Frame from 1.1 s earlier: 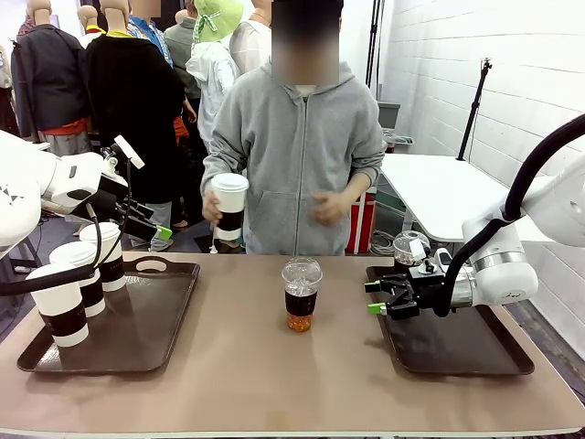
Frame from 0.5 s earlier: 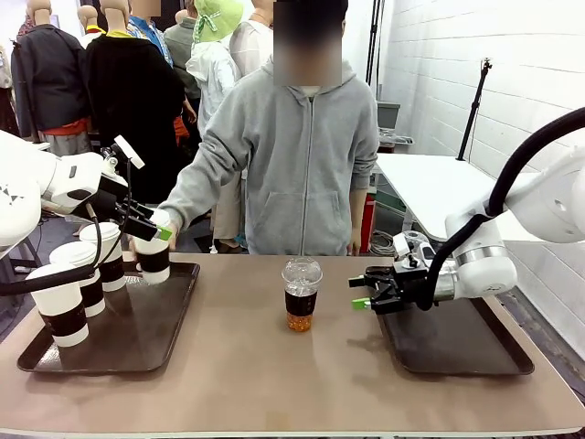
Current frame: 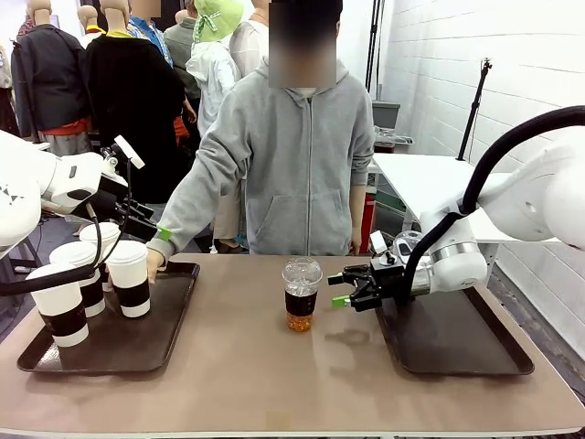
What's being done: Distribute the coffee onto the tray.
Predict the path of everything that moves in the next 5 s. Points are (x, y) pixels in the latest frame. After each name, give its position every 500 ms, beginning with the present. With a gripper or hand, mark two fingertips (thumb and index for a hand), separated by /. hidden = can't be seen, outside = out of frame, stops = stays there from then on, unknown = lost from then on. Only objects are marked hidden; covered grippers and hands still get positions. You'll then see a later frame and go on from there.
clear plastic coffee cup with black sleeve: (301, 294) (301, 294) (301, 294) (301, 294) (300, 294) (298, 292) (305, 285) (342, 280) (380, 294) (419, 308) (427, 307)
hand on the left: (152, 282)/(133, 274) (162, 258)/(146, 253) (227, 251)/(219, 253) (252, 251)/(247, 256) (249, 254)/(245, 260) (243, 254)/(238, 259) (239, 252)/(233, 256) (236, 245)/(230, 248) outside outside outside
hand on the right: (350, 250)/(354, 258) (352, 252)/(356, 259) (360, 253)/(364, 261) (363, 255)/(366, 262) (359, 255)/(363, 262) (352, 255)/(355, 262) (347, 253)/(351, 261) outside outside outside outside
robot's right gripper: (329, 282)/(334, 301) (317, 284)/(322, 303) (311, 285)/(316, 304) (302, 287)/(307, 305) (295, 288)/(300, 304) (291, 291)/(295, 301) (292, 283)/(297, 293) (331, 275)/(338, 287) (381, 284)/(387, 296) (408, 304)/(414, 317) (418, 304)/(423, 317)

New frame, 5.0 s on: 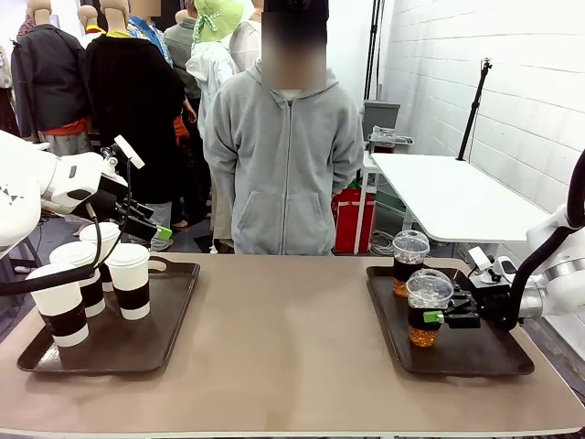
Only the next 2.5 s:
robot's right gripper: (418, 304)/(423, 317) (418, 300)/(423, 312) (419, 299)/(426, 315) (429, 305)/(436, 321) (449, 310)/(455, 326) (452, 311)/(458, 327)

